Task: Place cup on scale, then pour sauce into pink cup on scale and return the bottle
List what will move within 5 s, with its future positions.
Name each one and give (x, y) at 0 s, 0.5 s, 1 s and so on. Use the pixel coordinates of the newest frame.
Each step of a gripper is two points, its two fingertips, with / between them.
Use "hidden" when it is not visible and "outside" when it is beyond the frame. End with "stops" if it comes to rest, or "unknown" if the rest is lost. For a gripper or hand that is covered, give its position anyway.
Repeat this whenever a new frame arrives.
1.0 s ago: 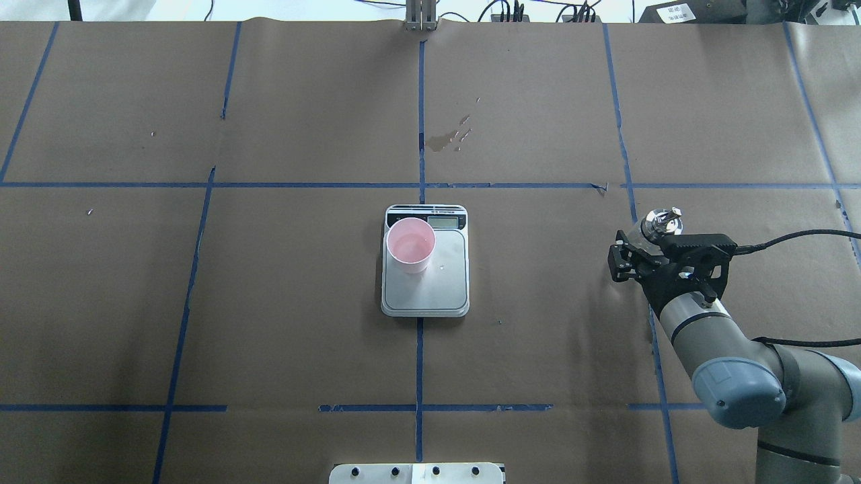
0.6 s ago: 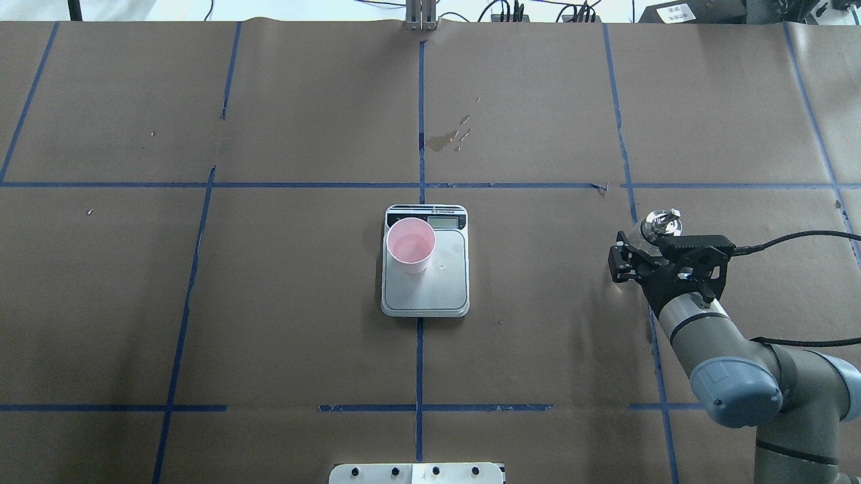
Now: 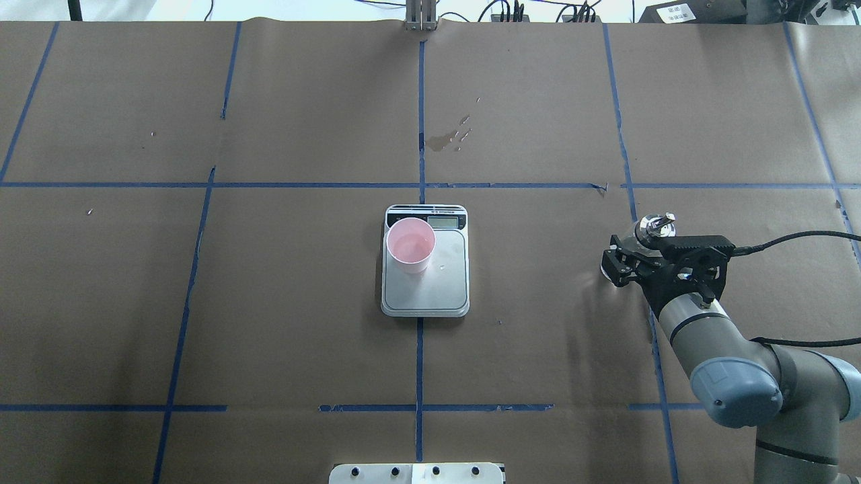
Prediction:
black robot gripper: (613, 238)/(665, 237) (612, 238)/(666, 237) (611, 243)/(666, 241) (610, 249)/(666, 247) (613, 263)/(670, 260) (624, 291)/(681, 285) (681, 283)/(741, 274) (768, 226)/(829, 212) outside outside outside

